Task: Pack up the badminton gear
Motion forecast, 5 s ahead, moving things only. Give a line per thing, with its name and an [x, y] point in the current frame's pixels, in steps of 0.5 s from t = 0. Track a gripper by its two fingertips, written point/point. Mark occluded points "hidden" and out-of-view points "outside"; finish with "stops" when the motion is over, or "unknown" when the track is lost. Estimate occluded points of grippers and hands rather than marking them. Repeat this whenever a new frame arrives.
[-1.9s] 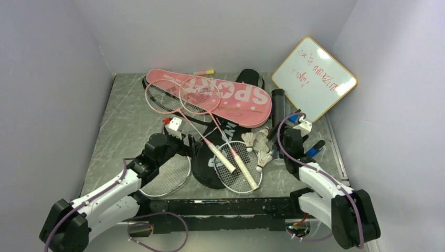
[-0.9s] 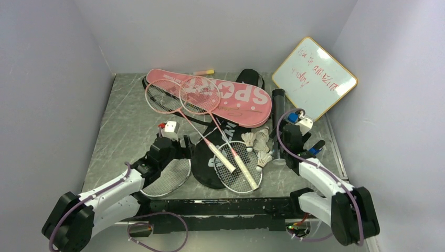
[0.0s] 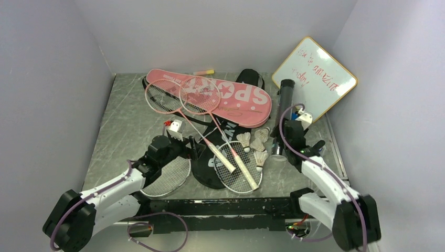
black shuttlecock tube: [282, 120] [266, 110] [231, 130] [221, 129] [213, 129] [209, 128] [203, 130] [196, 140] [189, 141] [190, 151] [191, 154]
clear plastic tube lid: [288, 82] [258, 68] [208, 91] [195, 88] [185, 86] [183, 81] [189, 80] [199, 96] [211, 110] [220, 127] [225, 132]
robot's left gripper: [190, 141]/[205, 146] [191, 139]/[205, 145] [197, 144]/[208, 148] [207, 134]/[211, 133] [212, 132]/[216, 130] [212, 128]/[216, 127] [208, 126]/[218, 130] [199, 137]/[209, 145] [188, 135]/[197, 147] [192, 147]/[198, 162] [193, 149]/[199, 163]
robot's right gripper: [276, 129]/[289, 135] [261, 122]/[273, 126] [234, 142]/[243, 143] [225, 142]/[232, 143] [220, 144]/[226, 144] [213, 153]/[218, 149] [216, 153]/[225, 147] [222, 135]/[235, 128] [224, 123]/[237, 119] [220, 131]/[227, 124] [220, 139]/[223, 135]

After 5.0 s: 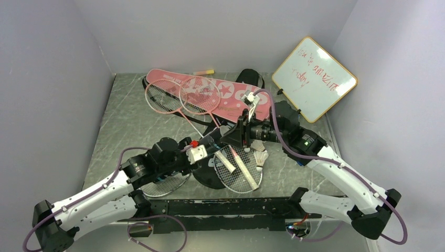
clear plastic tube lid: [225, 133] [226, 133] [227, 135] [231, 136] [234, 135] [247, 125] hidden hidden hidden hidden hidden
robot's right gripper: [221, 139]/[223, 135] [223, 143]/[227, 138] [225, 142]/[225, 142] [230, 143]/[230, 142] [234, 141]/[234, 141] [247, 130]/[247, 130] [253, 123]/[253, 123] [282, 142]/[282, 142] [268, 136]/[286, 142] [261, 131]/[273, 133] [259, 135]/[269, 135]

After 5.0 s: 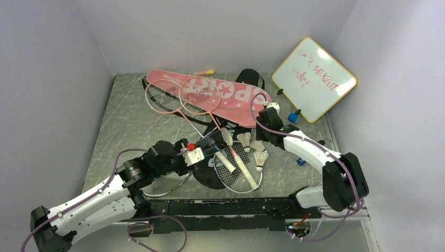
white feather shuttlecock: hidden hidden hidden [254, 109] [242, 122] [237, 141] [232, 145] [227, 146] hidden hidden hidden
robot's left gripper: [189, 148]/[195, 162] [189, 148]/[195, 162] [189, 148]/[195, 162] [189, 148]/[195, 162] [188, 146]/[194, 160] [190, 146]/[196, 161] [196, 152]/[200, 168] [197, 153]/[200, 169] [197, 153]/[201, 168] [198, 156]/[200, 171] [192, 149]/[197, 164]
robot's right gripper: [260, 135]/[269, 135] [261, 134]/[269, 134] [268, 129]/[269, 129] [270, 114]/[271, 114] [250, 122]/[250, 122] [246, 137]/[246, 137] [240, 140]/[240, 140] [234, 144]/[237, 142] [226, 153]/[230, 150] [214, 157]/[219, 154] [234, 135]/[246, 131]

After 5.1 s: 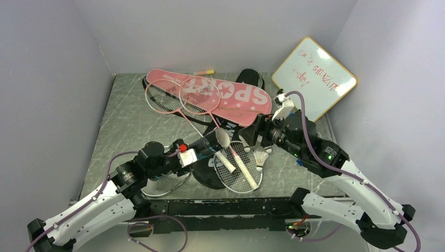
robot's right gripper: [240, 131]/[254, 129] [250, 138]/[266, 139] [246, 144]/[261, 142] [232, 129]/[248, 125] [229, 134]/[241, 130] [235, 134]/[245, 130] [231, 132]/[244, 126] [235, 138]/[244, 134] [243, 136]/[243, 136] [241, 131]/[246, 129] [238, 137]/[249, 132]

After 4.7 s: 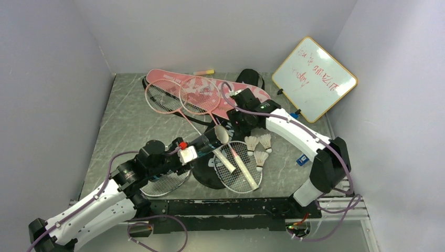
white feather shuttlecock: [251, 144] [251, 145] [252, 143] [249, 133] [242, 117] [231, 128] [223, 131] [221, 132] hidden hidden hidden
robot's right gripper: [237, 132]/[250, 127] [240, 139]/[249, 135] [244, 142]/[249, 139] [245, 129]/[245, 129] [242, 104]/[243, 104] [230, 118]/[230, 118] [221, 128]/[224, 124] [219, 142]/[224, 133] [208, 153]/[211, 144] [205, 151]/[212, 141] [230, 125]/[247, 121]

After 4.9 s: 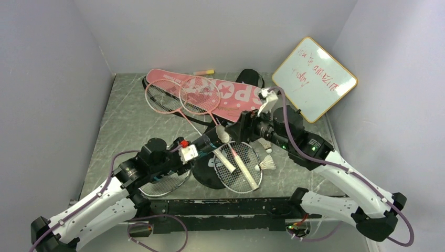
white feather shuttlecock: [265, 143] [265, 143] [265, 143] [264, 141] [263, 140] [261, 131] [260, 115] [251, 116] [237, 129] [225, 139] hidden
robot's right gripper: [226, 128]/[242, 122] [253, 127]/[273, 130] [267, 128]/[281, 137] [265, 134]/[277, 143] [267, 139]/[273, 144] [269, 131]/[270, 132] [268, 116]/[268, 116] [251, 111]/[251, 111] [238, 127]/[238, 127] [223, 141]/[224, 139] [211, 149]/[216, 144]

